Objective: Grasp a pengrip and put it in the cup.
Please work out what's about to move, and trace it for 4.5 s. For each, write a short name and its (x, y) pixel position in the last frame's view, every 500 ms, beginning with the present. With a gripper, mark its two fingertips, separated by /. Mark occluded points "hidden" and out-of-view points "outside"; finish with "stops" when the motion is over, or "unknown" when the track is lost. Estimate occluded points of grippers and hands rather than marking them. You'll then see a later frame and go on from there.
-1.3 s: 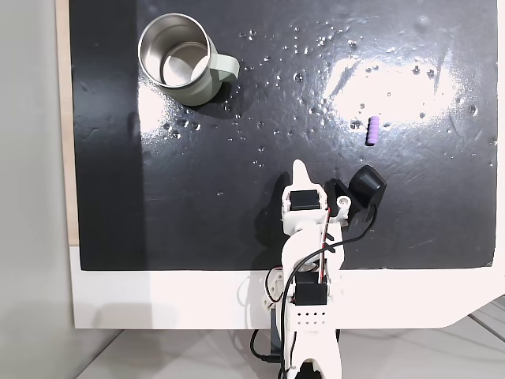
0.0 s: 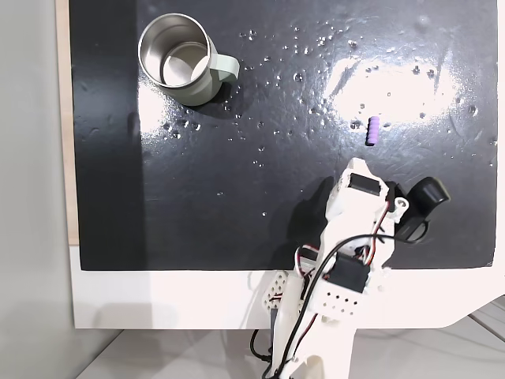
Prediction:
gripper: (358, 163)/(358, 163) (397, 147)/(397, 147) (405, 131)/(405, 131) (396, 128)/(386, 114) (382, 134)/(366, 124) (378, 130)/(361, 123) (374, 133)/(373, 132) (360, 109)/(360, 108) (251, 101)/(250, 100) (174, 66)/(174, 65)

